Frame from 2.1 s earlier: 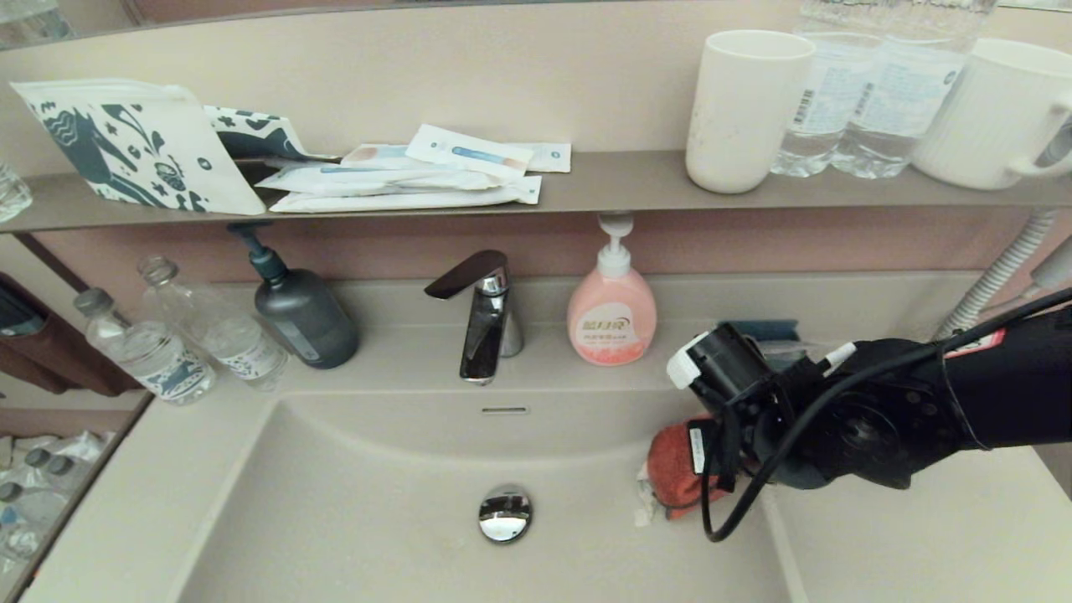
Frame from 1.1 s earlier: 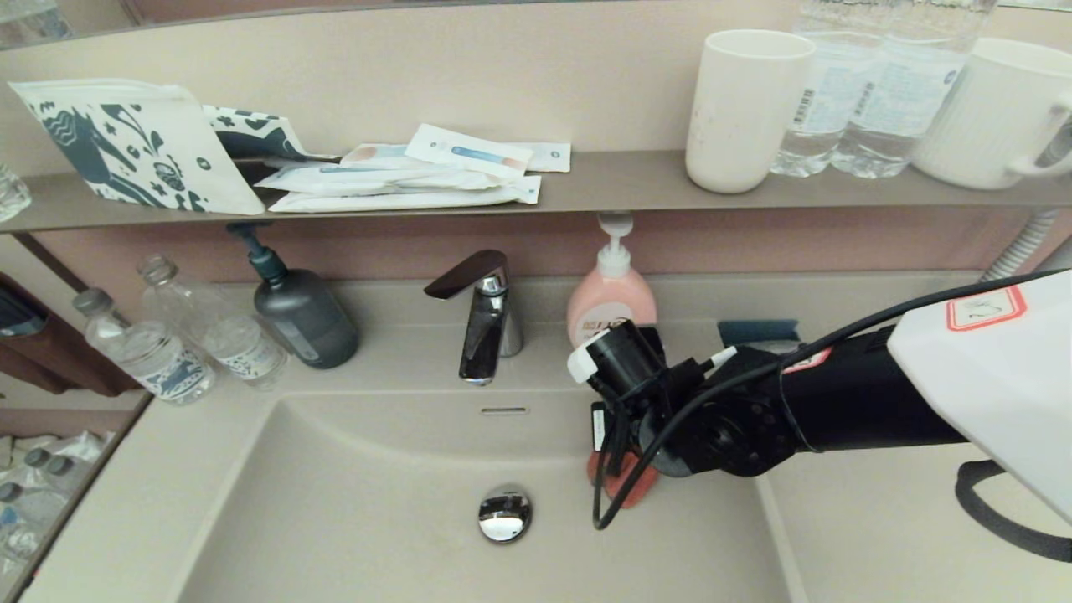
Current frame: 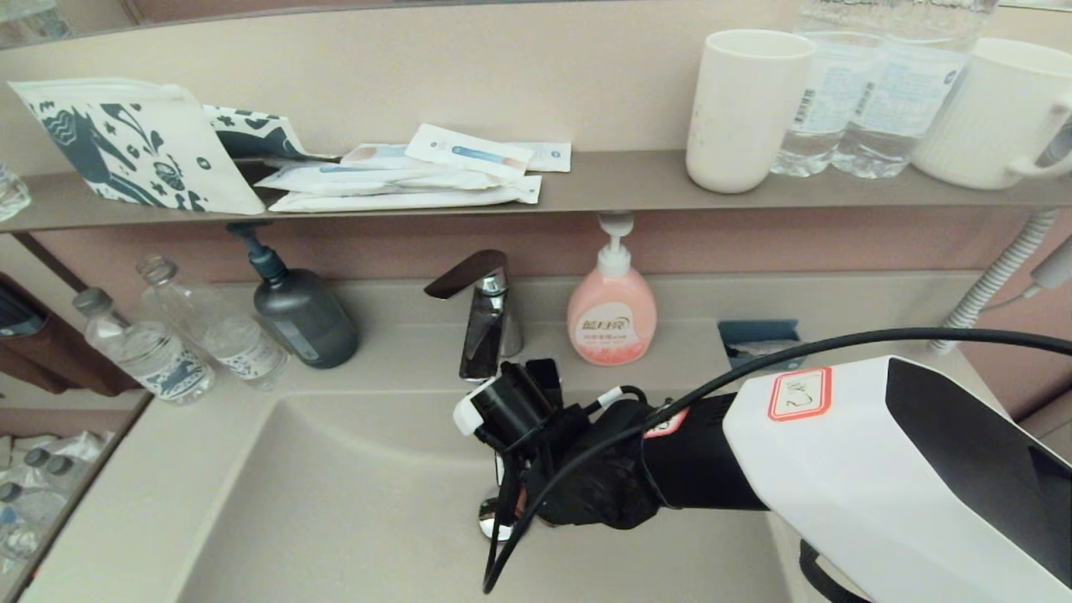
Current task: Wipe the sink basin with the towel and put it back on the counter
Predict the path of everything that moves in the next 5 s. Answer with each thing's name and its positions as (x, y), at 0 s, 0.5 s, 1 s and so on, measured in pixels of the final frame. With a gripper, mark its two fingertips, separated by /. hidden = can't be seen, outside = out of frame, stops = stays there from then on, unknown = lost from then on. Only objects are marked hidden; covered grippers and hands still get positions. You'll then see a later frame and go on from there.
red towel: (544, 489) (547, 480) (560, 461) (587, 447) (636, 442) (687, 451) (733, 472) (737, 548) (747, 586) (827, 589) (853, 590)
robot's right gripper: (529, 430)/(532, 430) (524, 423)/(527, 423) (561, 421)/(564, 421) (599, 400)/(601, 400) (644, 400)/(647, 400) (706, 401)/(709, 401) (766, 437)/(769, 437) (763, 530)/(767, 529) (777, 601)/(781, 599) outside (979, 583)/(983, 581)

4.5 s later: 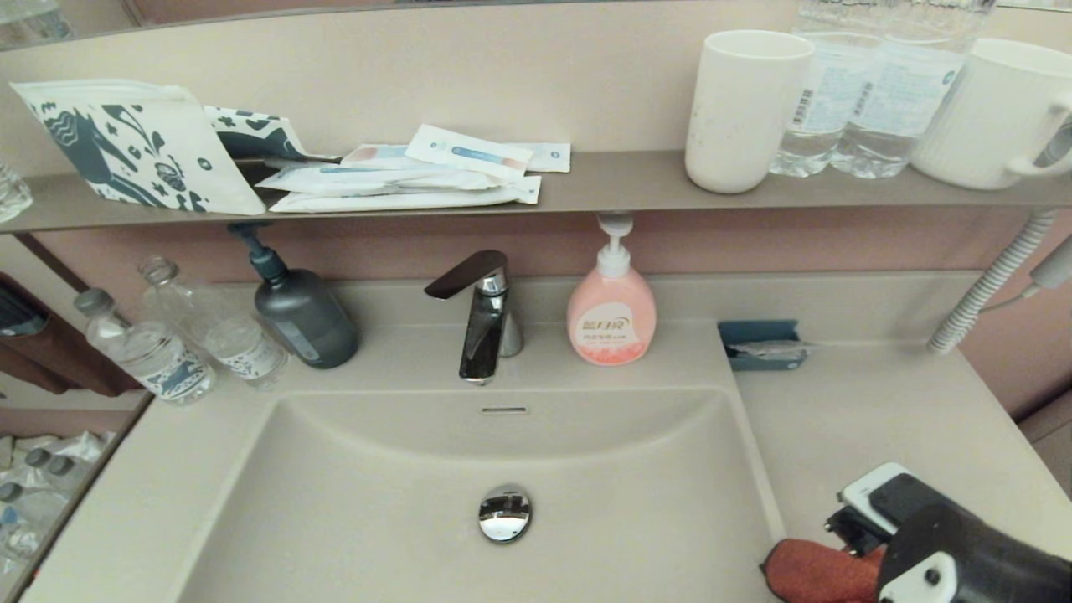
red towel: (833, 590) (854, 590) (876, 590) (842, 569) (857, 527) (912, 509) (971, 532) (1030, 555) (1065, 569) (1065, 566) (1047, 521)
robot's right gripper: outside (978, 582)/(982, 580) (909, 595)/(913, 593) (829, 544)/(832, 544) (857, 474)/(860, 473) (944, 448)/(948, 448) (1056, 467)/(1061, 467) outside outside outside (1064, 473)/(1068, 473)

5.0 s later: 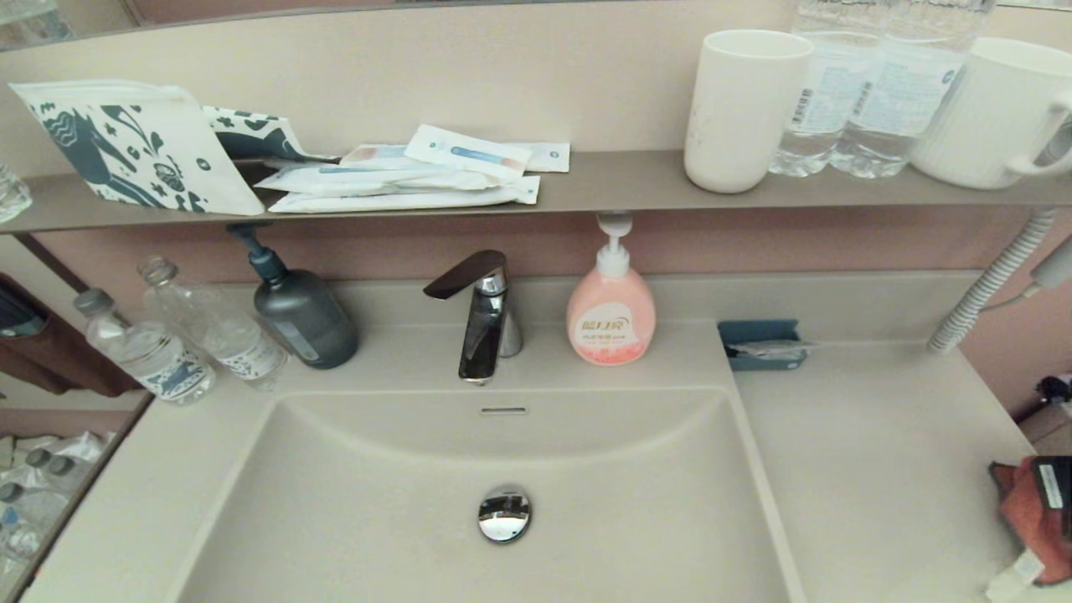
red towel: (1047, 521) (954, 477) (892, 518) (918, 530) (976, 528) (915, 509) (880, 489) (882, 479) stops
robot's right gripper: (1064, 473)/(1068, 473) (922, 434)/(926, 434) (856, 485)/(860, 485) (998, 575)/(1002, 575) (1027, 504)/(1031, 503) (878, 459)/(881, 459) (858, 443)/(862, 443) (846, 444)/(885, 446) (857, 441)/(937, 445) (922, 435)/(949, 437) (993, 434)/(995, 434)

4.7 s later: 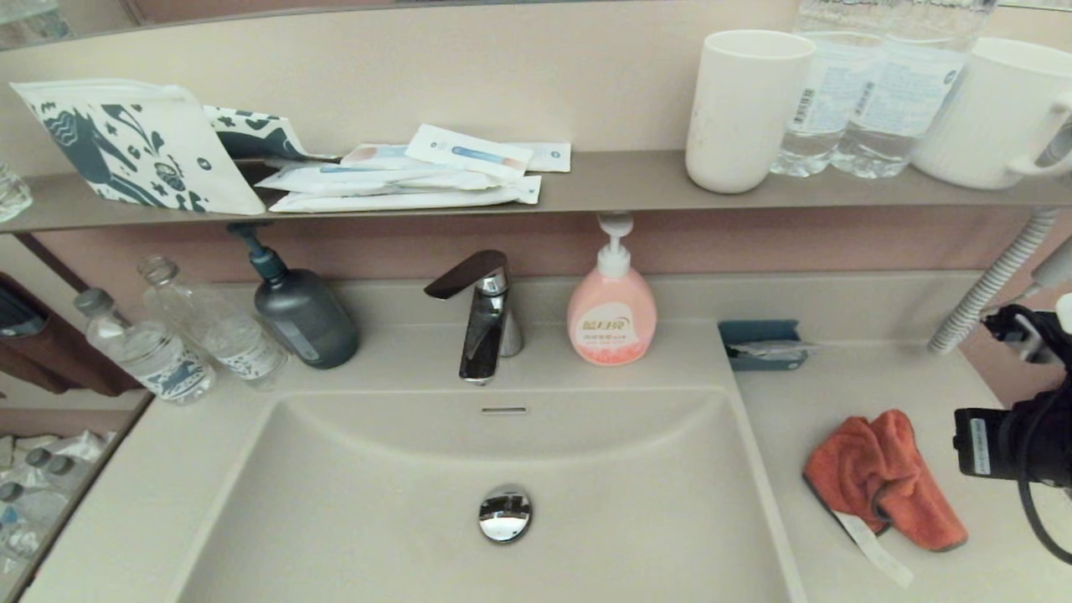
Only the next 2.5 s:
robot's right gripper: (947, 430)/(949, 430) (1054, 459)/(1056, 459) outside outside outside outside

